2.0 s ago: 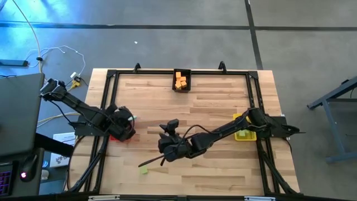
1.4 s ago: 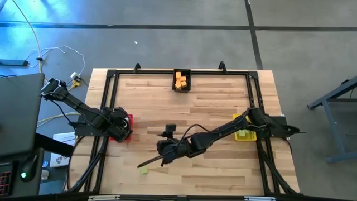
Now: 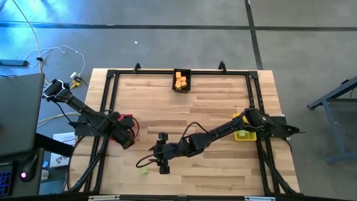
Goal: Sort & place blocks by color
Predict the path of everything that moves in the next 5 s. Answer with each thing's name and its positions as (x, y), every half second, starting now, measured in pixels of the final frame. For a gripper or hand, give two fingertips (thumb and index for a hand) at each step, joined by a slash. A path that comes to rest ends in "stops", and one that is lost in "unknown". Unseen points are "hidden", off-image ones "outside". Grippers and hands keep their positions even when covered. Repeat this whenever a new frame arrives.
robot's left gripper: (127, 128)/(129, 132) (130, 143)/(131, 148) (126, 150)/(127, 155) (129, 157)/(129, 162) (132, 157)/(132, 165) (139, 163)/(138, 171) (142, 166)/(142, 174) (143, 166)/(143, 173) (143, 166)/(143, 174) (145, 165)/(146, 173) (147, 165)/(147, 169)
robot's right gripper: (149, 159)/(149, 150) (144, 166)/(144, 154) (143, 171)/(141, 160) (142, 166)/(142, 155) (144, 156)/(146, 145) (145, 150)/(148, 140) (145, 148)/(148, 138) (145, 148)/(149, 138) (145, 147)/(149, 137) (145, 147)/(149, 137) (148, 155)/(151, 145)

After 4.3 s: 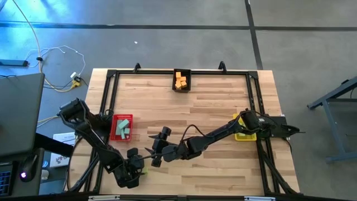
lime green block: (144, 170) (147, 168) (150, 166) (153, 165) (155, 164) (156, 164) (158, 162) (160, 162) hidden hidden hidden
robot's left gripper: (144, 166)/(145, 174) (146, 166)/(146, 170) (149, 164)/(149, 168) (157, 162)/(157, 167) (160, 162)/(160, 167) (161, 162)/(160, 167) (162, 159)/(161, 166) (159, 160)/(158, 167) (155, 157)/(153, 164) (155, 155)/(152, 162) (154, 149)/(151, 155)
robot's right gripper: (145, 147)/(149, 137) (147, 150)/(150, 140) (150, 166)/(151, 155) (156, 171)/(156, 160) (159, 169)/(160, 158) (159, 165)/(159, 161) (161, 162)/(162, 158) (168, 158)/(170, 154) (188, 142)/(191, 140) (203, 132)/(206, 130) (216, 125)/(219, 123)

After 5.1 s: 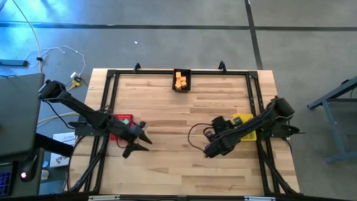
robot's left gripper: (152, 146)/(150, 152) (146, 136)/(143, 142) (142, 133)/(139, 139) (139, 130)/(136, 137) stops
robot's right gripper: (220, 123)/(223, 122) (234, 121)/(238, 120) (242, 124)/(245, 124) (244, 124)/(252, 123) (234, 115)/(241, 113) (228, 107)/(232, 103) (224, 131)/(222, 120) (217, 120)/(217, 111) (216, 119)/(216, 111) (225, 118)/(225, 110) (226, 117)/(226, 110)

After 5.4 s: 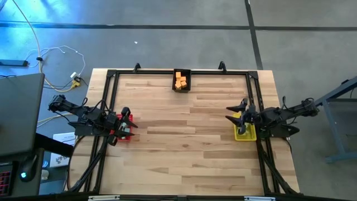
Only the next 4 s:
human hand: outside outside outside outside outside (1, 184)/(11, 174) (5, 183)/(16, 170) (9, 182)/(21, 165) (11, 181)/(23, 163)

